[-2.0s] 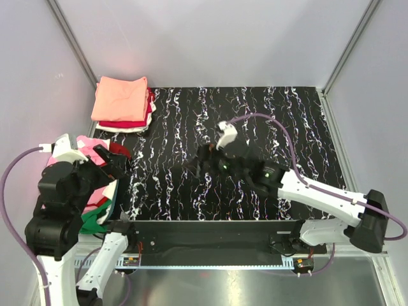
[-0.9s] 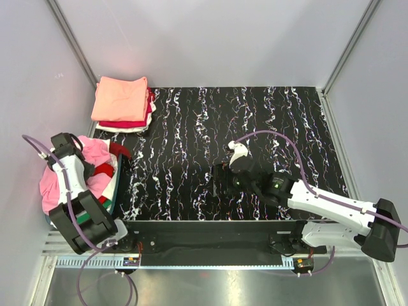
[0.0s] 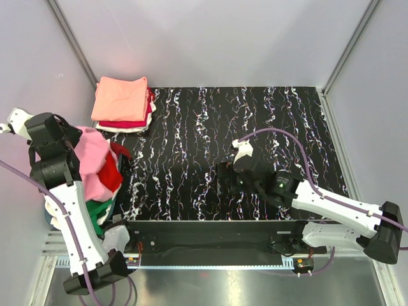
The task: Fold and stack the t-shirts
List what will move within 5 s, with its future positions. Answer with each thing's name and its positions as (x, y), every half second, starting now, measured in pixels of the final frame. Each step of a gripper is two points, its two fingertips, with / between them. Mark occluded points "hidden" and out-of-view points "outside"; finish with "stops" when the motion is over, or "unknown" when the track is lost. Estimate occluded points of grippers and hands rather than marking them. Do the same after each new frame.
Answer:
pink t-shirt: (83, 164) (93, 168) (91, 168) (109, 153) (139, 145) (157, 150) (174, 156) (180, 157) (180, 157) (183, 157) (204, 152)
red t-shirt: (98, 175) (96, 180) (96, 180) (100, 180) (93, 177) (91, 177) stops
green t-shirt: (87, 213) (82, 214) (82, 214) (84, 209) (78, 199) (78, 202) (78, 204) stops
robot's left gripper: (64, 138)/(71, 128) (63, 172)/(76, 151) (84, 176)/(84, 176) (94, 118)/(94, 118) (189, 131)/(210, 134) (135, 151)/(157, 145) (121, 161)/(142, 152) (118, 163)/(139, 154) (118, 166)/(140, 157) (118, 166)/(139, 157) (121, 168)/(141, 160)
robot's right gripper: (212, 183)/(232, 179) (213, 184)/(233, 180) (212, 185)/(232, 181) (221, 178)/(242, 176) (271, 146)/(293, 153) (199, 188)/(220, 185) (169, 201)/(186, 196) (178, 202)/(188, 198) (181, 198)/(193, 193) (184, 195)/(184, 195) (232, 132)/(232, 132)

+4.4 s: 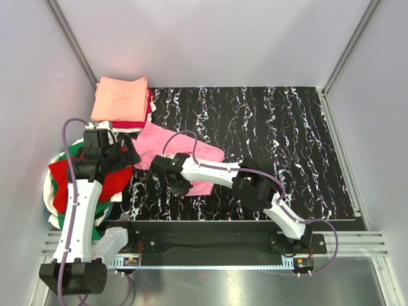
pink t-shirt: (180, 157) (201, 153) (222, 148) (237, 145) (237, 145) (235, 144) (226, 138) (226, 171) (236, 175) (239, 177) (239, 177)
robot's left gripper: (118, 166)/(139, 157) (120, 168)/(139, 160) (152, 170)/(171, 165) (182, 164)/(197, 162) (191, 160)/(198, 159) (194, 152)/(194, 152) (148, 86)/(148, 86) (169, 57)/(169, 57) (179, 157)/(197, 158) (181, 211)/(198, 213) (193, 235)/(206, 237)
robot's right gripper: (183, 195)/(183, 195) (215, 149)/(215, 149) (279, 157)/(279, 157) (278, 164)/(278, 164) (277, 163)/(277, 163) (280, 159)/(280, 159) (331, 112)/(331, 112) (347, 132)/(347, 132) (309, 151)/(309, 151) (302, 152)/(302, 152) (301, 155)/(301, 155)

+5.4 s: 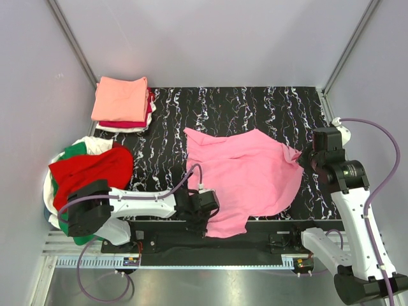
pink t-shirt: (239, 177) (249, 167) (248, 183) (237, 187) (237, 182) (238, 182) (238, 182) (238, 181) (238, 181) (238, 180) (237, 176)
robot's left gripper: (204, 235)/(204, 235) (201, 165)/(201, 165) (94, 134)/(94, 134) (164, 91)/(164, 91) (167, 136)/(187, 133) (169, 150)/(186, 147) (167, 171)/(182, 167) (166, 175)/(181, 172) (166, 172)/(181, 169) (179, 148)/(194, 145) (185, 146)/(199, 143)
robot's right gripper: (301, 158)/(301, 158) (331, 131)/(331, 131) outside (314, 114)/(314, 114) (285, 113)/(304, 124) (217, 127)/(233, 129) (202, 129)/(215, 126) (211, 127)/(211, 127) (227, 99)/(243, 101) (245, 116)/(265, 119) (251, 143)/(269, 146)

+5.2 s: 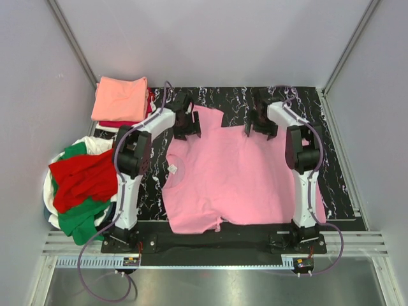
pink t-shirt: (237, 173) (228, 154) (227, 152) (227, 152) (227, 152) (227, 152) (227, 151) (227, 150) (229, 144) (232, 138) (232, 135)
robot's left gripper: (185, 140)/(199, 136) (177, 117)/(191, 112) (163, 107)/(181, 101) (158, 203)/(178, 201) (163, 222)/(178, 216) (177, 217)/(177, 217) (179, 208)/(179, 208) (178, 206)/(178, 206) (171, 180)/(171, 180) (178, 140)/(178, 140) (176, 131)/(176, 131)
robot's right gripper: (250, 136)/(268, 139) (244, 115)/(261, 119) (248, 111)/(266, 115) (294, 144)/(311, 160) (288, 170)/(301, 188) (301, 173)/(309, 192) (299, 182)/(302, 196) (302, 186)/(302, 186) (309, 173)/(309, 173) (305, 156)/(305, 156) (301, 149)/(301, 149)

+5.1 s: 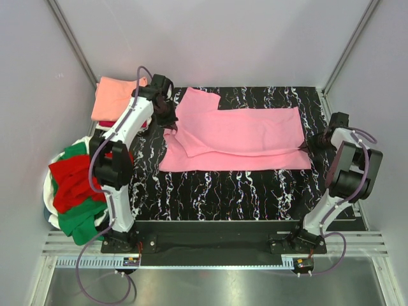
robot's left gripper: (176, 129)/(176, 129) (160, 129)/(176, 124) (161, 170)/(174, 163) (165, 171)/(174, 165) (166, 170)/(171, 167) (167, 169)/(170, 167) (161, 174)/(169, 169) (162, 147)/(171, 143) (164, 169)/(170, 166) (165, 170)/(170, 167) (157, 166)/(167, 162)
robot's right gripper: (300, 148)/(300, 148) (282, 121)/(294, 134) (197, 135)/(212, 137) (183, 152)/(196, 152) (191, 155)/(195, 155) (197, 137)/(197, 137) (215, 114)/(232, 115) (209, 115)/(216, 116) (187, 148)/(189, 148) (204, 127)/(206, 127) (208, 92)/(221, 96)

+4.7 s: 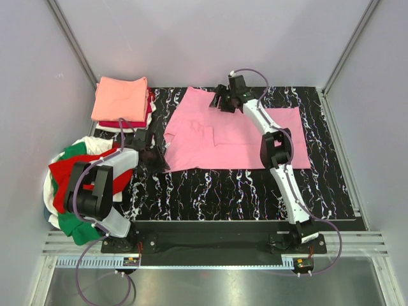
pink t-shirt: (232, 135) (230, 137) (229, 138) (229, 138) (230, 154) (232, 169) (233, 171) (233, 171) (234, 172) (234, 172) (229, 165)
robot's left gripper: (164, 171)/(169, 168) (162, 116)/(173, 112) (171, 118)/(179, 113) (175, 145)/(183, 140) (170, 175)/(179, 171) (156, 180)/(172, 174) (181, 104)/(193, 100) (194, 112)/(203, 107) (205, 116)/(207, 115) (204, 116)/(204, 116) (182, 101)/(182, 101)
robot's right gripper: (210, 106)/(221, 110) (217, 87)/(232, 91) (235, 132)/(250, 138) (247, 145)/(261, 152) (249, 155)/(262, 164) (257, 174)/(273, 186) (252, 139)/(269, 149) (254, 140)/(271, 149) (262, 149)/(280, 159) (275, 155)/(290, 168) (297, 145)/(309, 160)

